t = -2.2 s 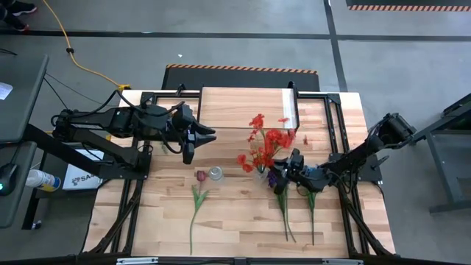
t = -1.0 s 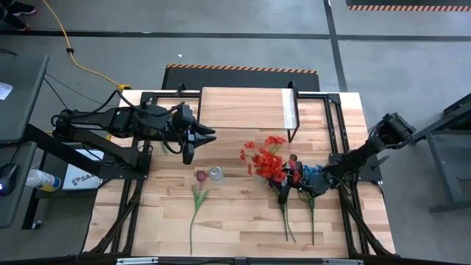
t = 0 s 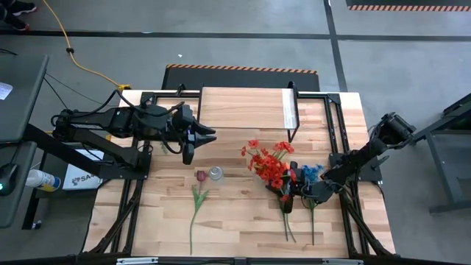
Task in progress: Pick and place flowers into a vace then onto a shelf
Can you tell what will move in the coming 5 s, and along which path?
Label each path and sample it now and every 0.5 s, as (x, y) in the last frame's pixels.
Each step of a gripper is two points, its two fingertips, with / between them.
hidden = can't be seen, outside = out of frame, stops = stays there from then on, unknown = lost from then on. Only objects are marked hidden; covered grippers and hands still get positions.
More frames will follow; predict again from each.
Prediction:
purple tulip: (197, 202) (197, 202) (197, 202) (197, 202) (197, 202) (197, 202) (197, 202) (197, 203) (198, 204) (202, 206) (211, 203)
robot's left gripper: (215, 131)/(217, 138) (208, 147)/(209, 153) (183, 174)/(188, 177) (184, 199)/(191, 202) (193, 216)/(199, 218) (191, 221)/(197, 224) (189, 215)/(196, 216) (192, 216)/(198, 217) (194, 216)/(195, 216) (201, 220)/(202, 221) (209, 226)/(210, 226)
robot's right gripper: (265, 187)/(267, 179) (268, 200)/(268, 193) (270, 209)/(269, 203) (272, 212)/(270, 206) (288, 231)/(282, 226) (298, 239)/(291, 233) (298, 239)/(291, 234) (297, 237)/(290, 232) (296, 236)/(289, 231) (299, 237)/(292, 232) (304, 239)/(296, 234)

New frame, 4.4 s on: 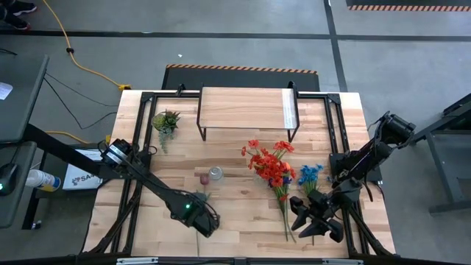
purple tulip: (201, 206) (210, 204) (221, 199) (235, 191) (247, 182) (261, 164) (265, 164) (267, 162) (270, 160) (273, 159) (275, 157)
robot's left gripper: (199, 220)/(200, 220) (208, 226)/(209, 226) (220, 220)/(221, 221) (236, 213)/(237, 214) (247, 208)/(248, 209) (264, 191)/(264, 192) (267, 190)/(268, 192) (267, 184)/(267, 186) (273, 179)/(273, 181) stops
robot's right gripper: (299, 237)/(291, 231) (303, 239)/(295, 234) (311, 237)/(302, 232) (317, 233)/(306, 227) (312, 222)/(302, 213) (286, 223)/(279, 213) (274, 204)/(268, 192) (274, 200)/(266, 188) (270, 197)/(263, 186) (267, 191)/(262, 182) (267, 185)/(265, 180)

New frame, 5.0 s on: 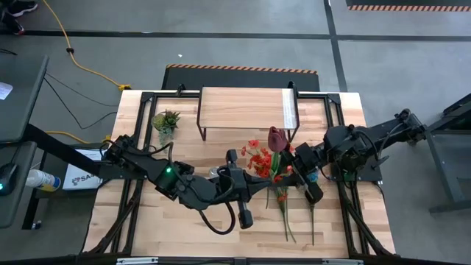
purple tulip: (275, 158) (275, 152) (275, 147) (280, 140) (307, 124) (339, 110) (338, 114) (319, 126) (312, 129) (313, 139) (318, 173)
robot's left gripper: (272, 179)/(272, 181) (272, 179)/(272, 181) (272, 179)/(274, 186) (271, 187)/(273, 196) (268, 194)/(269, 202) (260, 194)/(262, 202) (250, 197)/(253, 203) (243, 195)/(247, 201) (240, 191)/(244, 197) (230, 184)/(234, 188) (221, 182)/(225, 186)
robot's right gripper: (268, 185)/(265, 180) (266, 183)/(266, 183) (266, 181)/(265, 181) (274, 165)/(274, 165) (294, 147)/(294, 147) (315, 136)/(315, 136) (319, 140)/(319, 140) (316, 147)/(316, 147) (315, 147)/(315, 147) (308, 160)/(308, 160) (314, 178)/(314, 178)

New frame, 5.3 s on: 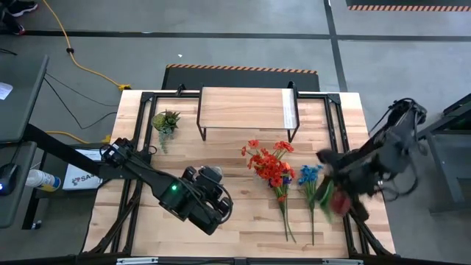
purple tulip: (329, 194) (306, 210) (308, 201) (335, 168) (343, 135) (346, 107) (339, 104) (322, 119) (306, 126) (295, 129) (290, 131)
robot's right gripper: (310, 202)/(310, 202) (290, 230)/(290, 230) (296, 185)/(296, 185) (321, 165)/(321, 165) (325, 143)/(325, 143) (332, 114)/(332, 114) (320, 127)/(320, 127) (307, 141)/(307, 141) (293, 149)/(293, 149) (280, 151)/(280, 151) (276, 150)/(276, 150)

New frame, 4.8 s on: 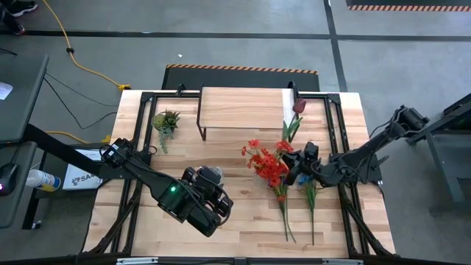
purple tulip: (291, 131) (289, 131) (287, 131) (285, 131) (285, 131) (282, 131) (278, 134) (276, 137) (275, 143) (274, 145) (272, 147)
robot's right gripper: (277, 151)/(277, 151) (276, 148)/(276, 148) (276, 148)/(276, 148) (274, 149)/(274, 149) (275, 148)/(275, 148) (273, 148)/(273, 148) (270, 151)/(270, 151) (268, 153)/(268, 153) (269, 157)/(269, 157) (269, 160)/(269, 160) (268, 163)/(268, 163)

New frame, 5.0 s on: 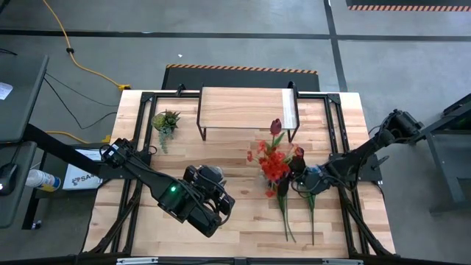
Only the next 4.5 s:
purple tulip: (272, 147) (272, 149) (271, 151) (271, 153) (269, 155) stops
robot's right gripper: (268, 163)/(268, 163) (268, 167)/(268, 167) (268, 171)/(268, 171) (267, 173)/(267, 173) (266, 175)/(266, 175) (267, 174)/(267, 174) (267, 176)/(267, 176) (266, 179)/(267, 176) (266, 179)/(267, 176) (269, 176)/(270, 173)

